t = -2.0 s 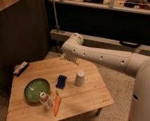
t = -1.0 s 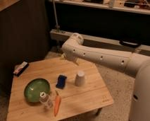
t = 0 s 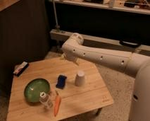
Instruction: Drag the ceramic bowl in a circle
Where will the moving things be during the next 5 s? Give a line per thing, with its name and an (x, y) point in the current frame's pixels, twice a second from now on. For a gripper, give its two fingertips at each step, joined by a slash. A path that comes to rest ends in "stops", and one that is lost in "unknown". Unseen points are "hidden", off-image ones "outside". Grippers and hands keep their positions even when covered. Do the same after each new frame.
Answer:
robot's right gripper: (76, 64)/(61, 59) (75, 63)/(59, 60) (70, 65)/(56, 62) (66, 66)/(52, 65) (61, 68)/(47, 70) (57, 72)/(43, 75) (50, 75)/(37, 79) (49, 78)/(36, 83) (48, 80)/(36, 85) (46, 83)/(38, 86) (47, 83)/(39, 86)

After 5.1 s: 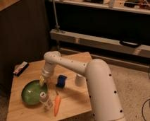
green ceramic bowl: (34, 93) (34, 89) (34, 83) (36, 76) (42, 75) (50, 71) (53, 73) (52, 82) (47, 86) (44, 82) (43, 75)
blue sponge: (61, 82) (61, 82) (61, 82) (61, 82) (61, 82) (61, 82) (62, 83) (65, 85) stops
orange carrot: (57, 104) (57, 104) (57, 104) (57, 104) (57, 104) (57, 104) (57, 104) (58, 105) (58, 107) stops
robot's right gripper: (47, 84)/(39, 87) (45, 83)/(42, 84) (46, 72)/(43, 73) (48, 69)/(45, 70) (55, 70)/(52, 71) (62, 68)/(59, 69) (63, 72)/(61, 73) (64, 77)/(61, 79) (58, 78)/(55, 80) (47, 77)/(44, 79) (48, 70)/(45, 72)

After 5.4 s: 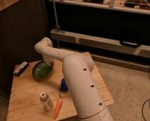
green ceramic bowl: (43, 70) (48, 74) (54, 77) (55, 82) (48, 87) (41, 85) (41, 76) (49, 67) (59, 72) (61, 81) (54, 86)
blue sponge: (65, 85) (66, 87) (66, 88) (67, 89) (67, 89) (67, 89) (67, 89) (67, 89) (67, 89) (68, 93) (69, 96)
orange carrot: (58, 107) (58, 107) (58, 107) (58, 108) (58, 109) (58, 109) (59, 110) (58, 109) (58, 109) (58, 111) (59, 112)
robot's right gripper: (54, 64)/(51, 66) (65, 66)/(62, 67) (69, 72)/(66, 73) (66, 77)/(64, 78) (57, 79)/(54, 81) (48, 76)/(46, 78) (51, 68)/(48, 70) (60, 63)/(57, 64) (70, 66)/(68, 67) (73, 76)/(70, 77) (66, 81)/(63, 83)

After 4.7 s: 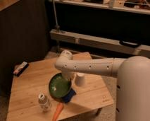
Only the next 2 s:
green ceramic bowl: (60, 86) (50, 86) (40, 85) (43, 75) (52, 69)
robot's right gripper: (71, 79)/(68, 80) (61, 80)/(58, 82) (51, 76)/(48, 78) (53, 68)/(51, 70) (63, 63)/(60, 64)

